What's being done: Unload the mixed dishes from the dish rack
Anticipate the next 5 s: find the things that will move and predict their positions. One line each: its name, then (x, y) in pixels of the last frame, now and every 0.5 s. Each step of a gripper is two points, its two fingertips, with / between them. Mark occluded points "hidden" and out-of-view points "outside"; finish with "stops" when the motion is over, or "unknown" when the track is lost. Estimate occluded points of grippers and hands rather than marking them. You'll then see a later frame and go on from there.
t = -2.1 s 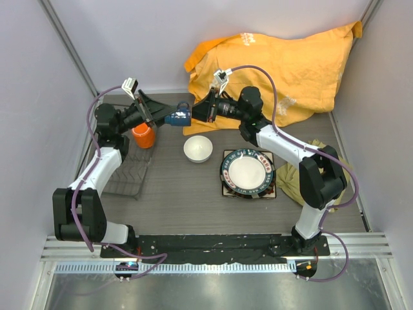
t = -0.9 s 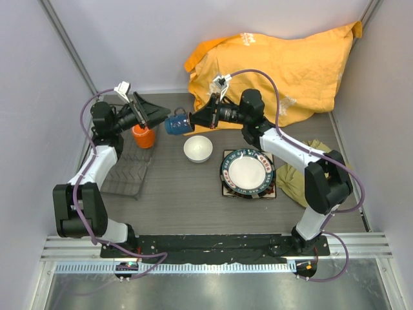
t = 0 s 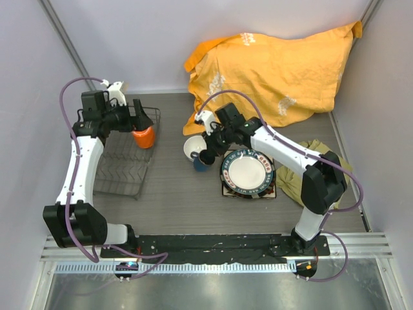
dark blue mug: (203, 161) (207, 176) (206, 178) stops
robot's left gripper: (134, 122)/(152, 122) (125, 126)/(145, 126) (122, 126)/(142, 128) (120, 128)/(141, 130) (117, 129)/(139, 133) (120, 127)/(141, 131) (125, 123)/(146, 127) (133, 122)/(152, 127) (133, 125)/(153, 130) stops
robot's right gripper: (208, 154)/(209, 154) (211, 168)/(212, 168) (209, 170)/(210, 170) (205, 173)/(208, 167) (201, 173)/(209, 157) (203, 160)/(213, 140) (209, 163)/(219, 143) (210, 166)/(221, 146) stops

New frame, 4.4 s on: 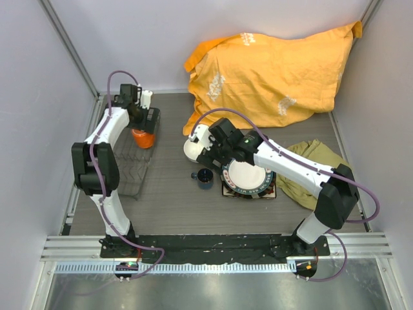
orange mug: (143, 134) (143, 134) (143, 134) (142, 134) (132, 128) (141, 127) (154, 121) (157, 111) (165, 113) (173, 117) (175, 119)
robot's left gripper: (133, 127)/(153, 132) (133, 127)/(153, 133) (135, 126)/(153, 132) (132, 128)/(150, 131) (119, 121)/(138, 122) (129, 125)/(145, 122) (145, 122)/(153, 115) (153, 113)/(154, 104) (167, 118)/(166, 109) (170, 119)/(169, 110) (171, 121)/(171, 112)
robot's right gripper: (212, 167)/(223, 147) (213, 168)/(223, 148) (213, 169)/(223, 149) (213, 169)/(223, 149) (213, 169)/(223, 149) (207, 160)/(220, 142) (206, 121)/(219, 112) (196, 120)/(204, 112) (194, 118)/(201, 112) (187, 117)/(192, 111) (183, 119)/(186, 115)

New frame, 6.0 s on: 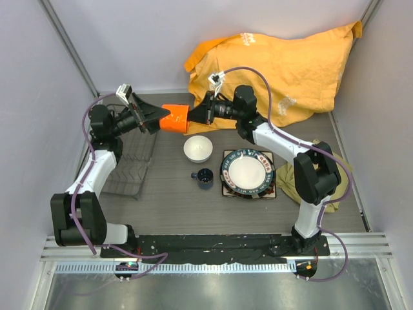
orange mug: (174, 118) (174, 122) (174, 124) (179, 128) (185, 137) (184, 151) (182, 162) (181, 170) (181, 173) (182, 175) (183, 177)
robot's left gripper: (170, 121)/(170, 112) (168, 124)/(168, 115) (164, 123)/(165, 115) (157, 120)/(160, 112) (136, 111)/(150, 106) (122, 121)/(141, 118) (115, 124)/(137, 123) (113, 126)/(135, 126) (114, 127)/(136, 128) stops
robot's right gripper: (182, 117)/(183, 117) (183, 122)/(183, 121) (184, 124)/(184, 124) (187, 127)/(187, 127) (199, 133)/(199, 133) (194, 146)/(194, 145) (190, 155)/(190, 155) (187, 163)/(188, 162) (187, 164)/(188, 164) (187, 169)/(187, 168) (187, 169)/(188, 168)

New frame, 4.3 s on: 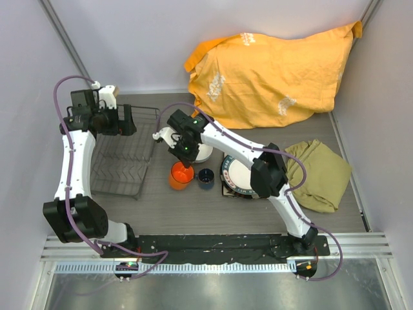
robot's left gripper: (114, 128)/(136, 129) (114, 128)/(136, 129) (114, 129)/(136, 130) (115, 130)/(136, 131) (115, 131)/(137, 132) (116, 130)/(137, 132) (115, 129)/(137, 129) (114, 131)/(136, 130) (109, 122)/(132, 121) (116, 112)/(139, 113) (115, 109)/(140, 110)
robot's right gripper: (186, 167)/(187, 166) (188, 169)/(188, 168) (187, 169)/(187, 168) (185, 170)/(187, 166) (185, 172)/(187, 164) (180, 169)/(185, 156) (187, 153)/(196, 134) (243, 117)/(264, 107) (260, 109)/(284, 105) (267, 100)/(293, 98) (269, 98)/(296, 97)

